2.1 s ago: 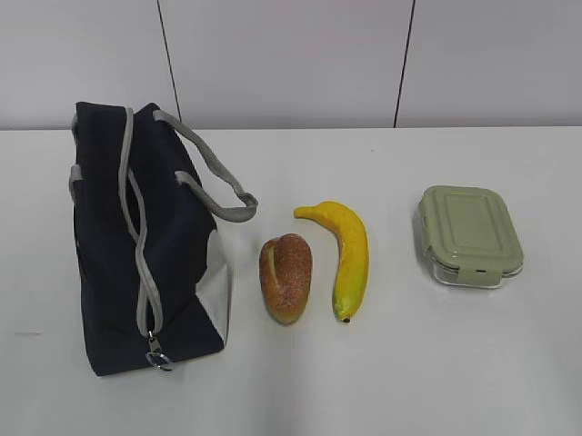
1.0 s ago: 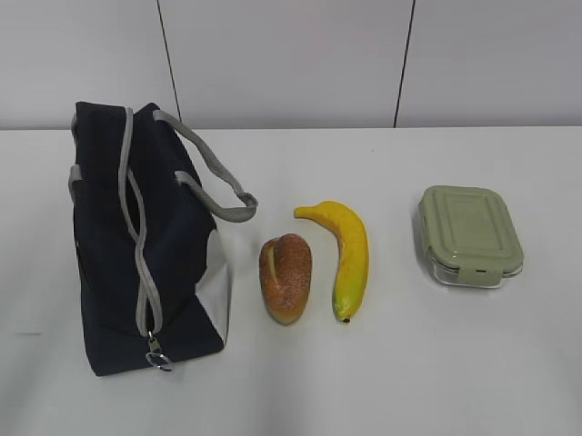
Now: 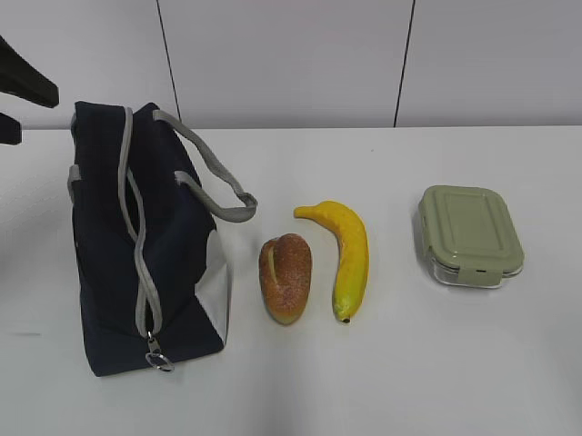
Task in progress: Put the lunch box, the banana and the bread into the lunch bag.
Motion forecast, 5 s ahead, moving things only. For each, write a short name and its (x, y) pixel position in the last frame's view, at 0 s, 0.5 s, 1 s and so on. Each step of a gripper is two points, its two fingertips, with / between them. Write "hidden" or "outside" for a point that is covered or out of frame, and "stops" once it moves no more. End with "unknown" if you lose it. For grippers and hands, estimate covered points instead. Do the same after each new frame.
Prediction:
navy lunch bag: (148, 240) (148, 240) (147, 240) (147, 236) (149, 217) (151, 199) (156, 200) stops
robot's left gripper: (29, 133)/(61, 99) (77, 157)/(105, 130) (86, 161)/(110, 139) (95, 150)/(100, 145) (96, 105)/(97, 104) (126, 98)/(126, 97) (151, 102)/(152, 101) (152, 102)/(153, 101) (153, 106)/(154, 106) stops
robot's right gripper: outside outside outside outside outside outside outside outside outside (548, 257)/outside (516, 206)/(546, 220)

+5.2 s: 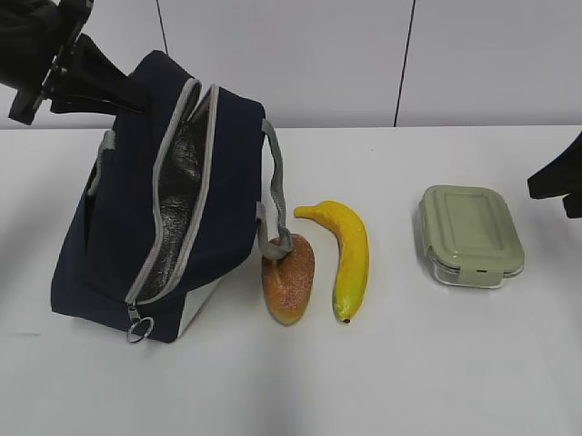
green-lidded lunch box: (470, 236) (470, 236) (469, 236) (468, 236) (467, 235) (468, 233) (476, 212) (449, 157) (320, 132) (250, 134) (224, 146)
brown bread roll: (288, 278) (288, 278) (287, 278) (286, 278) (286, 278) (286, 278) (286, 278) (286, 278) (290, 278) (297, 278) (304, 279)
robot's right gripper: (517, 201)/(547, 216) (490, 213)/(516, 229) (471, 227)/(495, 243) (468, 225)/(486, 240) (466, 222)/(480, 235) (465, 222)/(479, 235) (474, 201)/(489, 215) (462, 132)/(479, 149) (325, 90)/(343, 112) (240, 115)/(264, 135) (225, 123)/(247, 145)

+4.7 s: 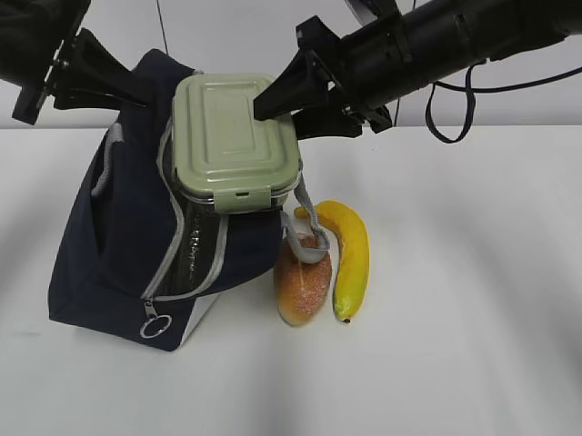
navy lunch bag: (163, 207) (162, 208) (154, 208) (146, 209) (152, 207) (151, 209) (150, 211) stops
green-lidded lunch box: (236, 143) (215, 150) (198, 181) (182, 212) (176, 234) (168, 246) (164, 247) (159, 248) stops
brown bread roll: (302, 279) (305, 279) (305, 279) (305, 279) (307, 279) (302, 278) (296, 278) (291, 277) stops
robot's left gripper: (157, 102)/(157, 102) (157, 102)/(158, 101) (158, 100)/(158, 100) (158, 98)/(158, 98) (157, 100)/(157, 99) (135, 106)/(135, 105) (100, 138)/(100, 137) (103, 134)/(103, 134) stops
robot's right gripper: (238, 121)/(262, 139) (215, 134)/(239, 151) (158, 158)/(189, 167) (121, 200)/(156, 204) (119, 204)/(161, 208) (137, 171)/(186, 167) (313, 202)/(356, 184) (340, 222)/(384, 206) (339, 231)/(383, 221) (318, 245)/(360, 239) (325, 257)/(348, 254)

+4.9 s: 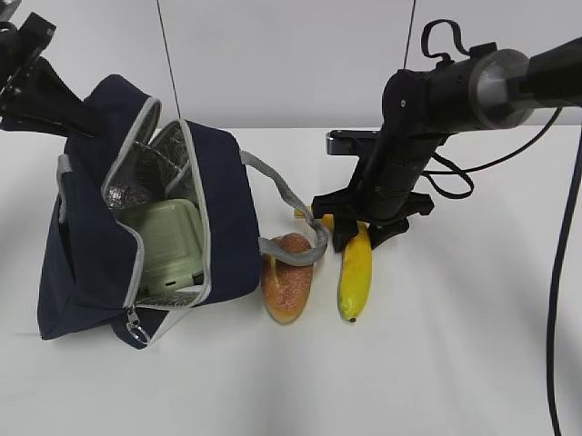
yellow banana: (349, 254) (376, 229) (330, 173) (275, 153) (209, 178) (187, 193) (173, 206) (163, 216) stops
robot's right gripper: (321, 257)/(352, 254) (352, 228)/(375, 223) (342, 122)/(368, 117) (233, 178)/(261, 171) (168, 185)/(200, 184) (123, 194)/(162, 195) (148, 193)/(202, 183) (235, 154)/(286, 138) (307, 275)/(362, 255) (277, 307)/(331, 293) (246, 294)/(296, 288)

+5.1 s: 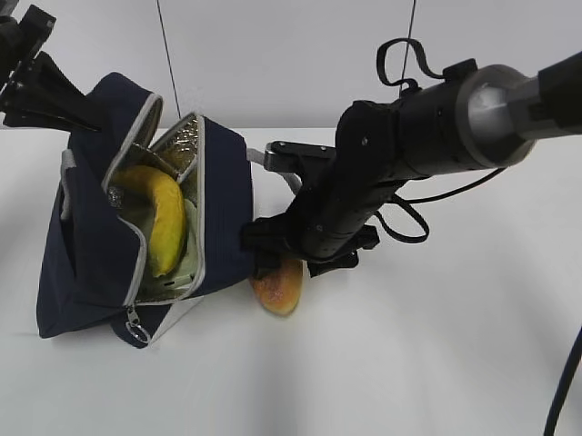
brown bread roll: (277, 272) (271, 272) (311, 302) (339, 235) (247, 157) (163, 180) (132, 205) (125, 214) (121, 222) (119, 227) (119, 227)
robot's right gripper: (243, 287)/(293, 282) (238, 281)/(278, 281) (275, 310)/(304, 303) (336, 267)/(366, 253) (218, 157)/(251, 154) (126, 186)/(160, 182) (100, 192)/(156, 181) (167, 174)/(216, 160) (205, 158)/(250, 153) (213, 220)/(251, 214) (218, 191)/(249, 195)

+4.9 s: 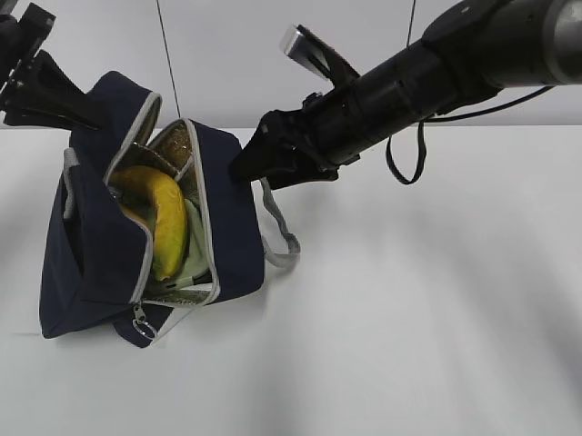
navy lunch bag: (151, 213) (150, 213) (163, 207) (220, 186) (285, 162) (286, 167) stops
green-lidded lunch box: (164, 247) (163, 247) (171, 242) (222, 226) (285, 205) hidden hidden hidden hidden hidden hidden
yellow banana: (164, 216) (162, 216) (169, 221) (217, 220) (283, 199) stops
robot's left gripper: (108, 126)/(108, 126) (108, 126)/(108, 126) (109, 124)/(110, 124) (178, 93)/(178, 92) (237, 80)/(238, 79) (248, 90)/(249, 89) (243, 104)/(252, 78) (196, 116)/(207, 81) (138, 122)/(161, 97) (66, 137)/(99, 120) (93, 149)/(128, 139)
robot's right gripper: (222, 183)/(255, 188) (214, 209)/(236, 213) (216, 203)/(217, 203) (262, 133)/(262, 133) (317, 114)/(317, 114) (316, 118)/(317, 118) (304, 120)/(322, 126) (330, 116)/(356, 117) (373, 105)/(398, 99) (398, 161)/(429, 152) (355, 236)/(390, 216)

